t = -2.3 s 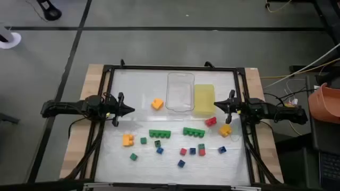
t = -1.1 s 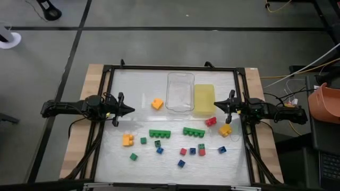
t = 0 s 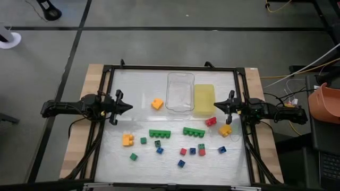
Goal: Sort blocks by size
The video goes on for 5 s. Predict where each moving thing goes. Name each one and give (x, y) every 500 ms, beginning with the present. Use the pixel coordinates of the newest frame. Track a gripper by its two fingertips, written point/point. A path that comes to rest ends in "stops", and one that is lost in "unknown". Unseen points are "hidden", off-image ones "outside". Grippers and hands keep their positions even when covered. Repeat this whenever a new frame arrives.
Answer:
robot's left gripper: (133, 108)/(133, 108) (133, 107)/(133, 107) (132, 106)/(132, 106) (133, 98)/(132, 103) (147, 98)/(147, 103) (154, 100)/(156, 105) (157, 103)/(159, 107) stops

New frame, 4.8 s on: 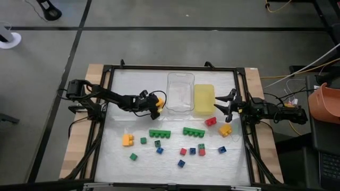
orange toy brick: (158, 103) (157, 103) (156, 102) (155, 102) (156, 103) (156, 103) (155, 101) (154, 98) (155, 97) (155, 95) (159, 95)
robot's left gripper: (156, 102)/(159, 107) (158, 102)/(160, 107) (155, 101)/(158, 105) (155, 98)/(157, 103) (154, 102)/(155, 106) (154, 103)/(155, 107) (152, 98)/(153, 103) (151, 95)/(152, 100) (151, 94)/(151, 98) (152, 95)/(153, 95) (154, 90)/(154, 90)

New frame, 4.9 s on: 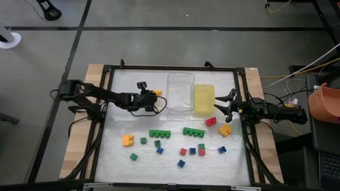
orange toy brick: (156, 94) (168, 95) (170, 100) (173, 104) (175, 108) stops
robot's left gripper: (153, 91)/(153, 91) (167, 94)/(167, 94) (172, 97)/(173, 100) (173, 95)/(175, 100) (173, 95)/(175, 99) (170, 94)/(172, 99) stops
robot's right gripper: (214, 105)/(215, 98) (214, 105)/(215, 99) (214, 105)/(215, 99) (217, 107)/(218, 100) (215, 111)/(214, 104) (213, 122)/(212, 115) (216, 130)/(214, 124) (213, 126)/(212, 120) (211, 125)/(210, 118) stops

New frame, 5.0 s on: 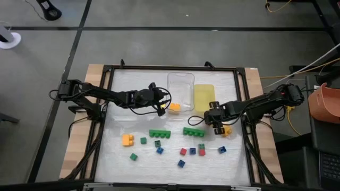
red toy brick: hidden hidden hidden hidden hidden (187, 102) (185, 100) (188, 93) stops
robot's left gripper: (169, 95)/(171, 99) (168, 95)/(170, 100) (168, 95)/(170, 100) (168, 93)/(170, 98) (162, 93)/(164, 98) (162, 105)/(163, 110) (160, 115)/(161, 120) (157, 122)/(157, 128) (142, 135)/(143, 140) (126, 144)/(128, 147) (121, 143)/(124, 146)
robot's right gripper: (211, 123)/(210, 117) (211, 123)/(210, 118) (210, 124)/(210, 124) (207, 122)/(207, 122) (200, 113)/(200, 113) (188, 102)/(188, 101) (187, 101)/(186, 97) (187, 100)/(187, 94) (186, 120)/(185, 114) (185, 132)/(183, 126) (185, 135)/(183, 129)

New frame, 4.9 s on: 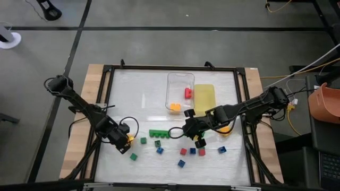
orange toy brick: (128, 140) (129, 138) (131, 135) (133, 131) (138, 128) (140, 126) (140, 124) (137, 123) (137, 123) (139, 121) (141, 119)
robot's left gripper: (121, 144)/(124, 147) (124, 142)/(127, 146) (129, 139)/(132, 142) (131, 136)/(135, 138) (134, 129)/(137, 133) (135, 128)/(137, 132) (136, 128)/(137, 130) (137, 130)/(137, 130) (137, 130)/(137, 130) (138, 125)/(140, 129) (139, 122)/(140, 125)

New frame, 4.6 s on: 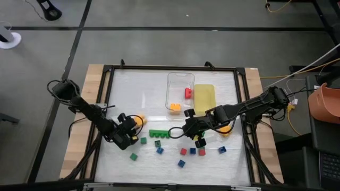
orange toy brick: (140, 120) (141, 118) (142, 116) (143, 115) (147, 116) (154, 117) (163, 108) (172, 95) (177, 92) (179, 95) (182, 99)
robot's left gripper: (138, 124)/(140, 128) (139, 121)/(141, 124) (141, 119)/(142, 122) (143, 121)/(143, 121) (147, 123)/(147, 123) (153, 125)/(153, 125) (162, 116)/(162, 116) (173, 99)/(173, 99) (178, 94)/(179, 97) (173, 99)/(174, 104) (164, 121)/(164, 126)
robot's right gripper: (185, 135)/(183, 129) (185, 135)/(183, 129) (185, 135)/(183, 129) (185, 135)/(183, 129) (190, 134)/(187, 128) (194, 128)/(192, 122) (201, 122)/(199, 115) (201, 121)/(199, 115) (201, 121)/(199, 115) (201, 121)/(200, 115) (197, 127)/(196, 122)

